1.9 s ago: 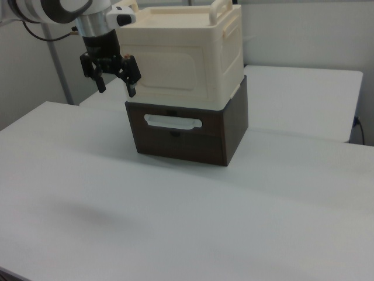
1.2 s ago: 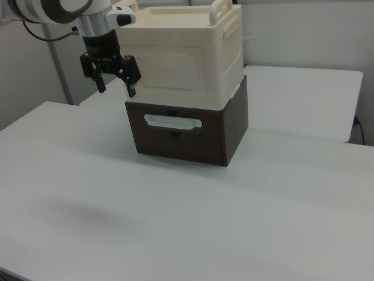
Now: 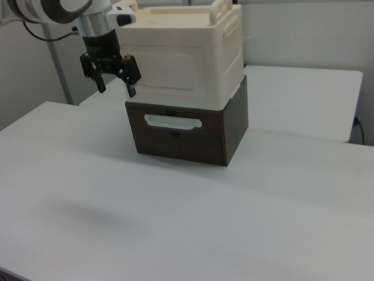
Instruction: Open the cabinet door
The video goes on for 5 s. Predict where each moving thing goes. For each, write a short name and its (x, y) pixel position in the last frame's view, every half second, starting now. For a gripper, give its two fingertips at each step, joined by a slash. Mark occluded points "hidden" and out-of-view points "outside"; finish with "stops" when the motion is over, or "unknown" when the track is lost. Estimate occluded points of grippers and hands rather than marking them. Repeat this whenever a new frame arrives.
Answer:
gripper: (132, 96)/(105, 92) (133, 96)/(105, 92) (138, 95)/(110, 92) (138, 92)/(108, 91) (141, 88)/(112, 87) (146, 67)/(123, 66) (146, 63)/(130, 62) (141, 57)/(126, 56) (135, 54)/(120, 53) (135, 55)/(120, 55) (135, 58)/(121, 57)

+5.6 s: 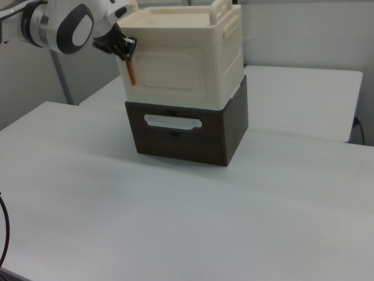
cream cabinet door with orange handle: (166, 71) (165, 74) (165, 77) (171, 83) (178, 88) (186, 92) (189, 93) (193, 93) stops
gripper: (129, 59)/(125, 59) (126, 62)/(122, 62) (122, 70)/(118, 70) (143, 84)/(127, 82) (190, 95)/(156, 90) (215, 104)/(179, 97) (207, 101)/(170, 94) (148, 85)/(116, 77) (130, 91)/(100, 84) (135, 103)/(106, 98) (133, 103)/(104, 98)

